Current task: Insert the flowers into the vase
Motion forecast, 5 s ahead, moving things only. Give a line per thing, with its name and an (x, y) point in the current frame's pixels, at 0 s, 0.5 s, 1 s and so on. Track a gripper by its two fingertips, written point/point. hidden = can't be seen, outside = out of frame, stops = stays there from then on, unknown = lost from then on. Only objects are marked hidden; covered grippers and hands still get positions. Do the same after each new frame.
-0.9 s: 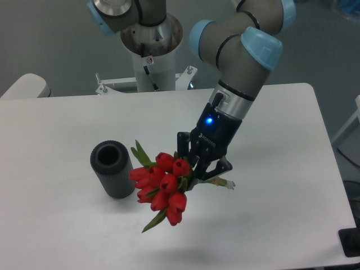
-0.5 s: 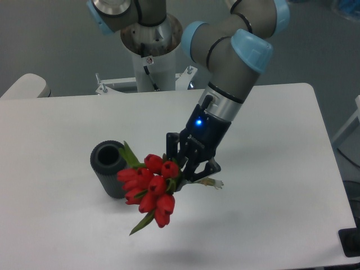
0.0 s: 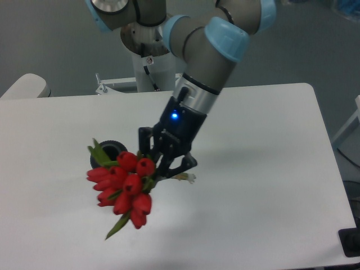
red tulip bouquet: (127, 186) (81, 173) (64, 137) (48, 116) (47, 118) (50, 126) (57, 136) (62, 143) (69, 144) (86, 149) (90, 151)
gripper: (153, 186)/(147, 182) (102, 180)/(97, 175) (83, 144)/(78, 139) (69, 130)/(65, 126) (61, 128)/(58, 124) (67, 141)/(64, 138) (75, 150)/(72, 146) (80, 156)/(78, 152) (85, 157)/(82, 151) (104, 164)/(90, 142) (118, 166)/(98, 138)

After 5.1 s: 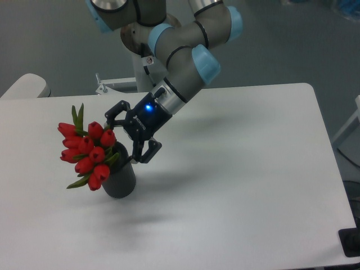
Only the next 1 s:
gripper: (122, 166)/(102, 138) (149, 165)/(126, 140) (215, 173)/(184, 153)

